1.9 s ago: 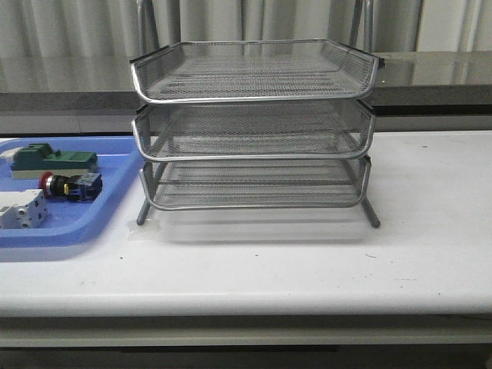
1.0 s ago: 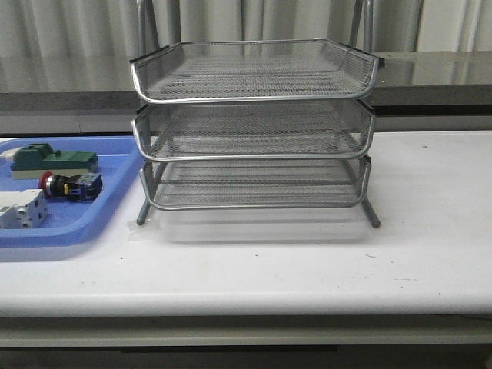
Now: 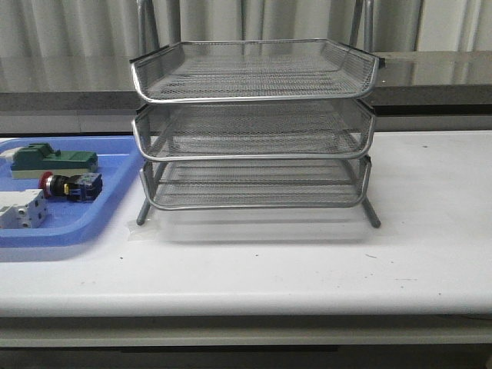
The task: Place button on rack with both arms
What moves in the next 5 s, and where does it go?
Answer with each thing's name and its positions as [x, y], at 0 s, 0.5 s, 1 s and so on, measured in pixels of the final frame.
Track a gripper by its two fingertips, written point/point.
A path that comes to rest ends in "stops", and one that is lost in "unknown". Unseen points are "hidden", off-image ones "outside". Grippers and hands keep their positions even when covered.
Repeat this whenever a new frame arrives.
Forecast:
silver wire mesh tray: [254, 129] [254, 129] [254, 129] [254, 129] [254, 129] [253, 128] [252, 132] [251, 141] [252, 152] [252, 161] [252, 161]
robot's right gripper: outside outside [467, 121]/outside [387, 119]/[417, 154] [340, 142]/[365, 174] [338, 136]/[355, 157] [346, 148]/[351, 154] [359, 175]/[364, 182] [382, 194]/[388, 201] [361, 187]/[396, 227] [468, 187]/outside

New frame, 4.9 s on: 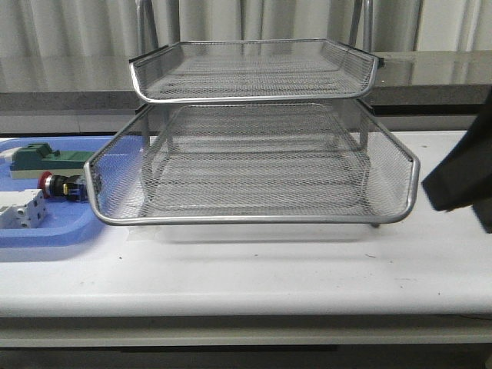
robot's right gripper: [431, 202]/[473, 227] outside outside outside stops

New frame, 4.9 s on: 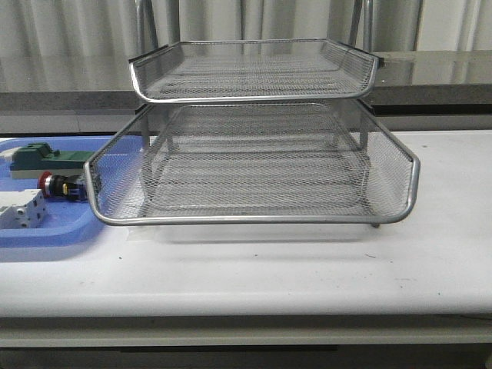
red push button switch: [71, 187] [71, 187] [71, 187] [70, 187] [69, 186] [68, 178] [64, 150] [50, 96] [37, 32] [128, 49] [205, 116]
robot's left gripper: outside outside/[20, 105] [58, 139]/[73, 158] [67, 171]/[81, 191] [72, 188]/[84, 209] [77, 187]/[83, 197] [76, 155]/[81, 163] [66, 99]/[72, 107] [45, 34]/[52, 41] [151, 43]/[156, 52] [239, 138]/[246, 149]

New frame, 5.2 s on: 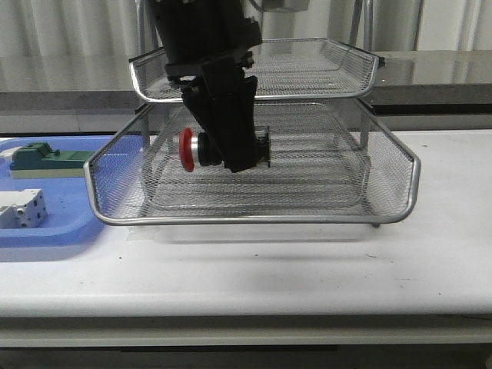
red push button switch: [224, 148] [231, 156] [238, 164] stops
robot's left gripper: [246, 157]/[254, 169] [248, 152]/[258, 166] [246, 150]/[260, 168] [242, 122]/[258, 139] outside/[128, 6] outside outside outside outside stops

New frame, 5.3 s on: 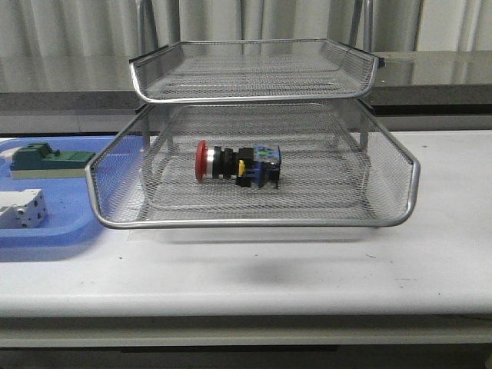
red push button switch: [238, 164] [238, 164] [238, 163] [240, 154] [243, 135] [244, 127] stops
silver wire mesh tray: [253, 163] [253, 163] [253, 162] [253, 154] [254, 136] [254, 129] stops
robot's right gripper: outside [399, 234]/[399, 234] [265, 298]/[265, 298] [258, 246]/[258, 246] [272, 194]/[272, 194] [275, 190]/[275, 190] [370, 57]/[370, 57] outside outside outside outside

